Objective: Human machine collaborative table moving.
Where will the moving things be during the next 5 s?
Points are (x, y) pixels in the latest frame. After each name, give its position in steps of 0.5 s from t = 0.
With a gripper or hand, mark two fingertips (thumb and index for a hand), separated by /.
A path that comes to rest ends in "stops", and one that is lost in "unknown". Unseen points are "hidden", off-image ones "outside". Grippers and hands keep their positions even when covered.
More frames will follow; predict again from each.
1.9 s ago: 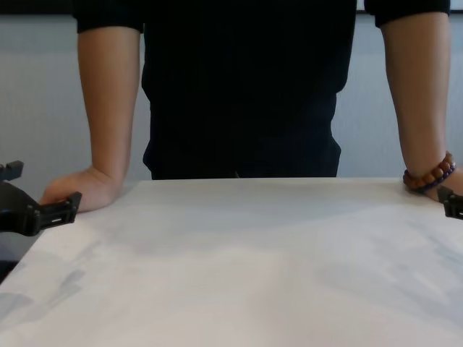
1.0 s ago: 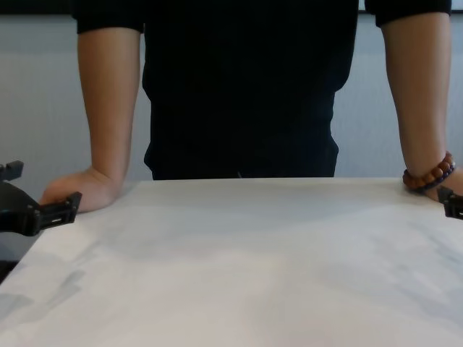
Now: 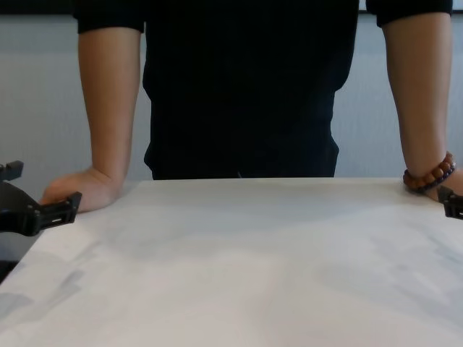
left gripper: (78, 195)/(21, 166) (78, 195)/(21, 166) (78, 195)/(21, 166) (78, 195)/(21, 166) (78, 195)/(21, 166) (78, 195)/(21, 166) (78, 195)/(21, 166) (77, 192)/(19, 160) (59, 180)/(7, 140) (12, 184)/(0, 148) outside
right gripper: (440, 189)/(462, 173) (440, 189)/(462, 173) (440, 189)/(462, 173) (440, 189)/(462, 173) (440, 189)/(462, 173) (440, 189)/(462, 173) (440, 189)/(462, 173) (440, 192)/(462, 176) (442, 208)/(462, 187) (458, 220)/(462, 199) outside

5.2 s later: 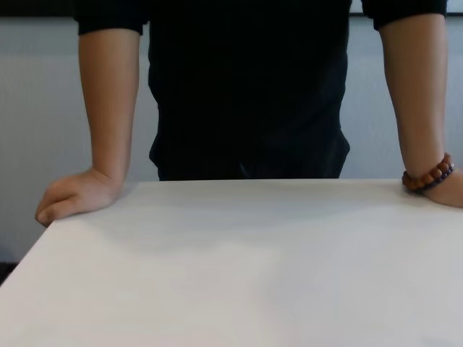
left gripper: outside outside outside outside outside outside (26, 318)/(22, 346) (44, 313)/(40, 346) (53, 311)/(49, 346) (53, 308)/(51, 346) (57, 296)/(58, 346)

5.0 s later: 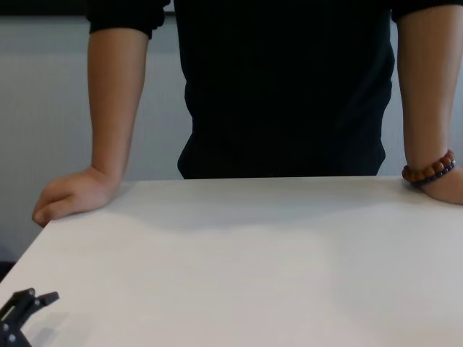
left gripper: (57, 296)/(58, 346) (61, 300)/(61, 346) (66, 304)/(64, 346) (67, 304)/(65, 346) (67, 304)/(65, 346) (68, 305)/(67, 346) (70, 305)/(69, 346) (70, 304)/(69, 346) (70, 304)/(69, 346) (71, 305)/(69, 346) (74, 310)/(74, 344)

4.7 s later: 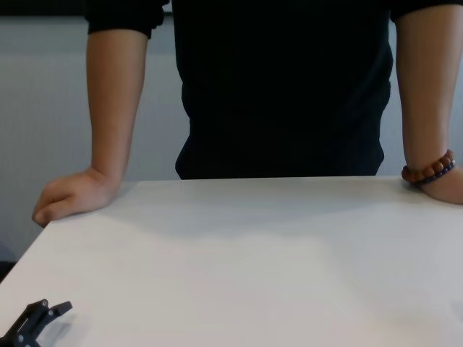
white table: (247, 266) (247, 266) (247, 266) (247, 266) (247, 266) (247, 266) (247, 266) (247, 266) (247, 265) (247, 262) (246, 249)
left gripper: (71, 305)/(69, 346) (76, 313)/(77, 343) (77, 313)/(78, 335) (77, 314)/(79, 330) (78, 314)/(79, 330) (79, 314)/(80, 330) (79, 314)/(80, 330) (79, 314)/(80, 330) (79, 314)/(80, 330) (82, 308)/(84, 324) (92, 284)/(94, 300)
hand on the left: (37, 218)/(43, 226) (37, 218)/(43, 226) (38, 218)/(44, 226) (39, 218)/(44, 226) (44, 216)/(45, 224) (53, 208)/(58, 214) (60, 201)/(71, 209) (64, 195)/(82, 206) (63, 190)/(84, 204) (62, 186)/(85, 200) (66, 173)/(86, 186)
hand on the right: (462, 200)/(462, 193) (462, 200)/(462, 193) (462, 199)/(462, 193) (462, 198)/(462, 193) (462, 189)/(462, 193) (462, 185)/(462, 193) (462, 184)/(458, 195) (462, 181)/(454, 196) (462, 176)/(451, 195) (462, 171)/(449, 190) (462, 159)/(453, 176)

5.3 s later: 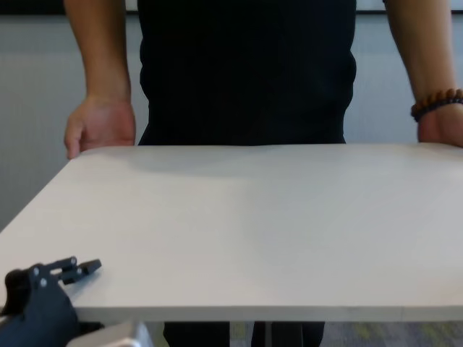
white table: (246, 236) (250, 227) (254, 218) (258, 210) (263, 198) (265, 194) (271, 195) (274, 195) (279, 192) (281, 194) (283, 200)
left gripper: (100, 263)/(101, 279) (117, 254)/(119, 269) (135, 245)/(136, 260) (153, 236)/(153, 250) (171, 218)/(171, 233) (184, 209)/(185, 223) (195, 210)/(195, 225) (201, 209)/(201, 224) (209, 205)/(209, 220) (213, 208)/(213, 223) (215, 216)/(215, 230)
right gripper: outside outside outside outside outside (457, 213)/(455, 227) (453, 215)/(451, 230) (450, 213)/(448, 227) (443, 211)/(441, 225) (438, 215)/(435, 229) (433, 222)/(431, 237)
hand on the left: (72, 158)/(90, 171) (82, 151)/(100, 164) (93, 145)/(109, 157) (104, 138)/(119, 150) (108, 139)/(123, 150) (111, 133)/(127, 145) (117, 133)/(132, 145) (122, 137)/(137, 149) (128, 136)/(142, 147) (132, 137)/(146, 148) (133, 141)/(147, 152)
hand on the right: (462, 148)/(460, 163) (462, 145)/(461, 158) (462, 141)/(462, 152) (462, 137)/(462, 146) (462, 138)/(462, 145) (462, 142)/(462, 145) (461, 145)/(462, 147) (458, 148)/(462, 149) (459, 144)/(462, 146) (459, 147)/(462, 148) (460, 152)/(462, 154)

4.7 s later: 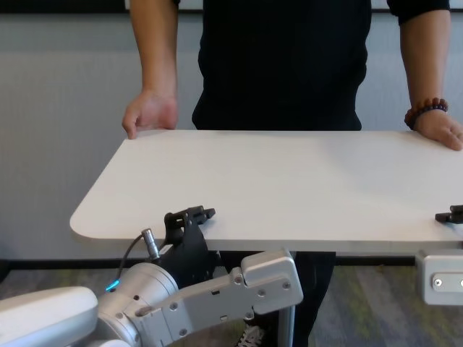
white table: (282, 196) (284, 202) (285, 207) (284, 207) (284, 207) (284, 207) (284, 207) (284, 208) (282, 209) stops
left gripper: (214, 211)/(214, 226) (215, 219)/(215, 233) (215, 224)/(215, 238) (217, 225)/(217, 240) (218, 227)/(218, 241) (219, 228)/(219, 242) (219, 227)/(219, 242) (217, 223)/(219, 245) (216, 215)/(221, 256) (214, 207)/(222, 265) (214, 207)/(222, 266)
right gripper: (435, 217)/(433, 231) (432, 226)/(430, 240) (431, 230)/(429, 244) (431, 230)/(429, 245) (431, 230)/(428, 244) (430, 230)/(428, 244) (430, 230)/(428, 245) (430, 231)/(428, 246) (430, 225)/(426, 253) (431, 217)/(424, 262) (431, 215)/(424, 266)
hand on the left: (132, 138)/(146, 150) (134, 143)/(148, 154) (136, 147)/(149, 158) (134, 148)/(148, 159) (133, 149)/(146, 159) (132, 150)/(146, 160) (132, 150)/(146, 160) (133, 151)/(146, 160) (131, 152)/(143, 161) (130, 152)/(139, 162) (132, 149)/(136, 163)
hand on the right: (459, 149)/(462, 150) (460, 155)/(462, 156) (460, 159)/(462, 160) (458, 160)/(462, 161) (457, 159)/(462, 160) (456, 160)/(462, 160) (457, 160)/(462, 161) (458, 161)/(462, 162) (455, 160)/(462, 162) (448, 157)/(458, 160) (438, 149)/(447, 153)

